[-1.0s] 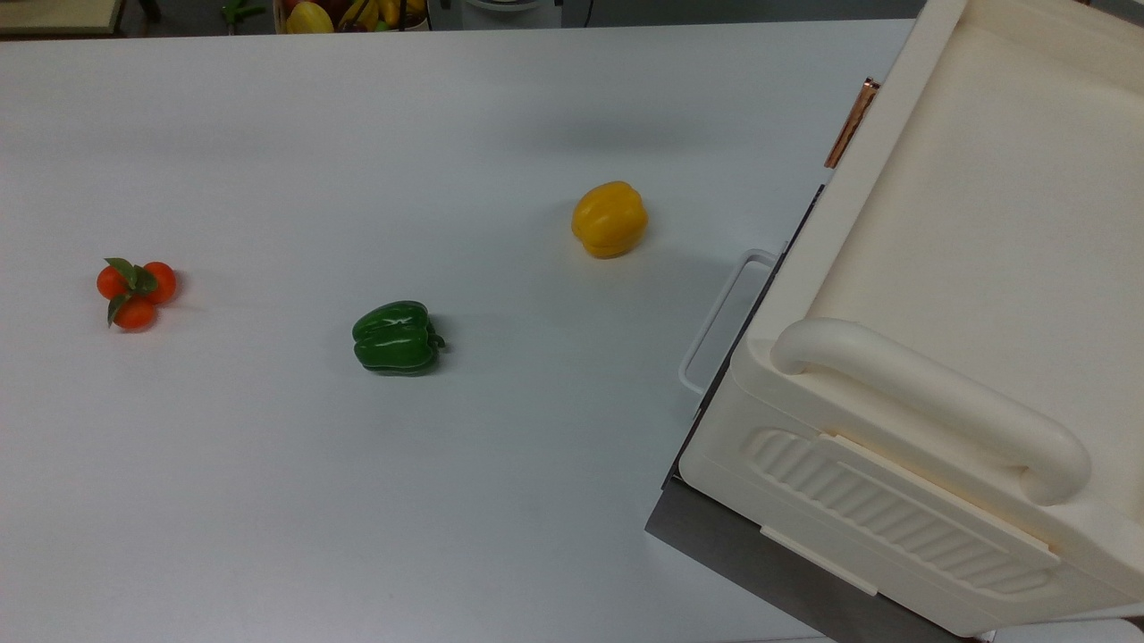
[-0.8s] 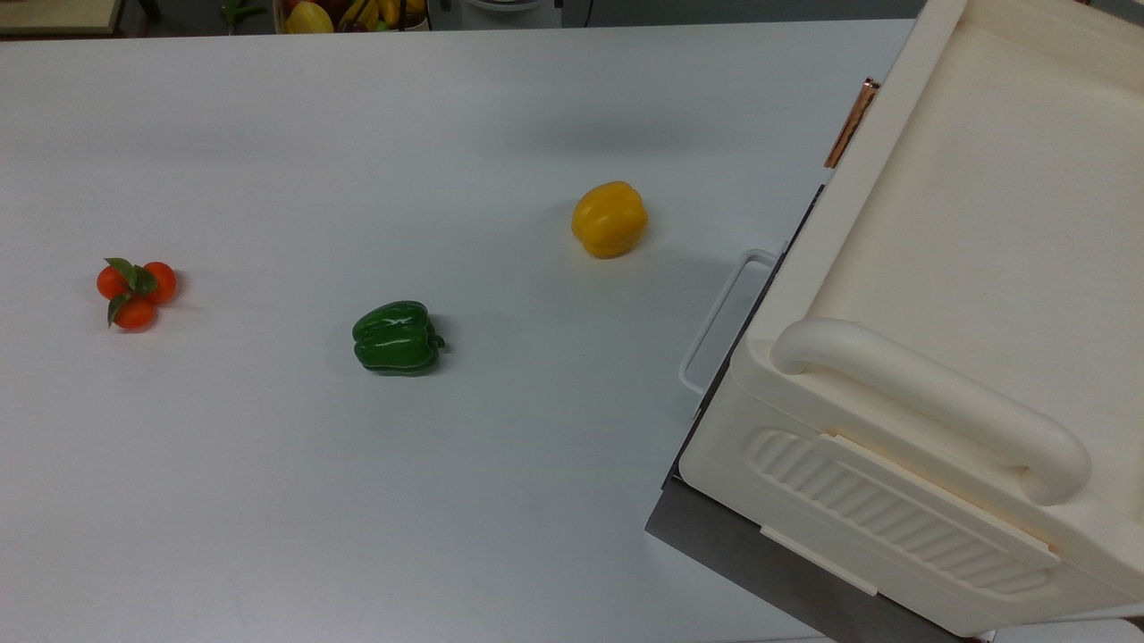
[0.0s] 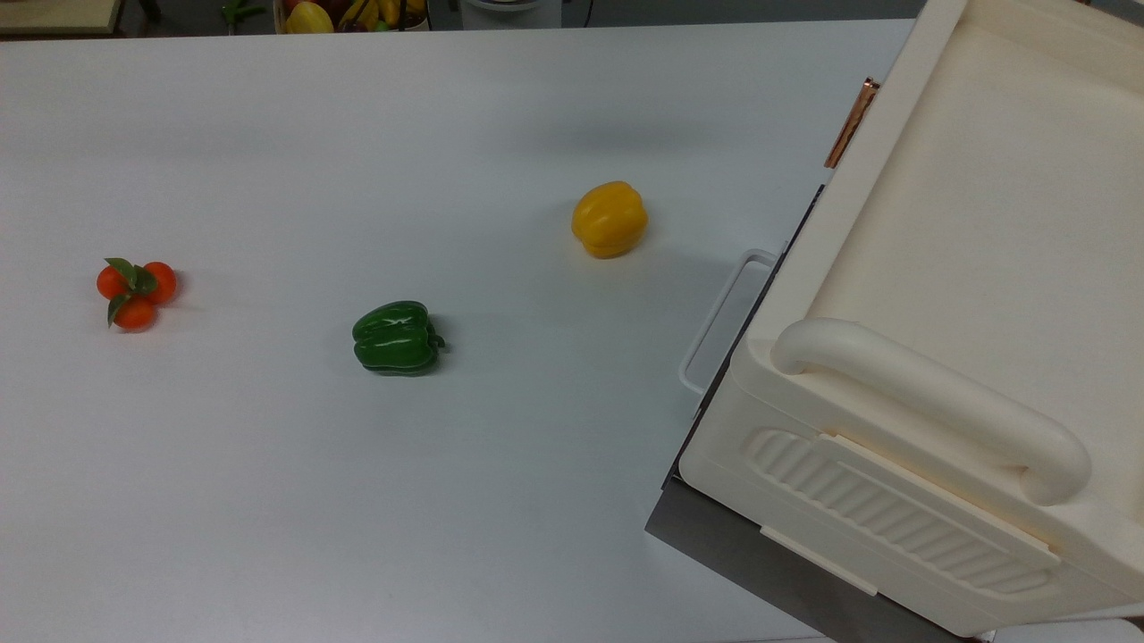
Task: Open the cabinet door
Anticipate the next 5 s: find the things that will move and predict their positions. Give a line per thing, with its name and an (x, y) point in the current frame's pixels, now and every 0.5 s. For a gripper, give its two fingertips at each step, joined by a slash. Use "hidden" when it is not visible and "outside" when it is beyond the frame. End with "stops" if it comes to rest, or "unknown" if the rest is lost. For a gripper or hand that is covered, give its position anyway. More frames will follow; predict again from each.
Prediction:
gripper: (474, 26)/(572, 15) (538, 33)/outside (663, 45)/outside (765, 86)/(799, 56) (823, 109)/(844, 90) (842, 112)/(857, 98) (845, 111)/(859, 97) (849, 110)/(864, 96) (863, 116)/(877, 101) stops

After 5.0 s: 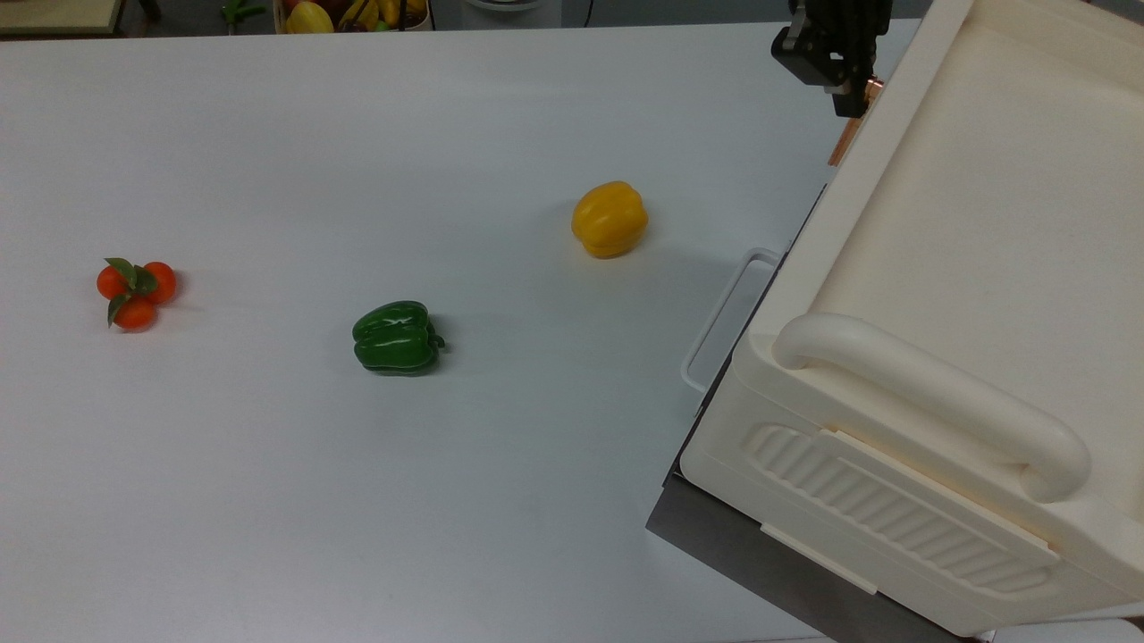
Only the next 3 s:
cream cabinet door with copper handle: (817, 221) (791, 215) (750, 211) (689, 219) (629, 238) (602, 257) (594, 264)
gripper: (863, 115)/(872, 106) (814, 100)/(824, 91) (743, 90)/(754, 80) (585, 109)/(610, 94) (442, 131)/(489, 113) (309, 100)/(394, 75) outside

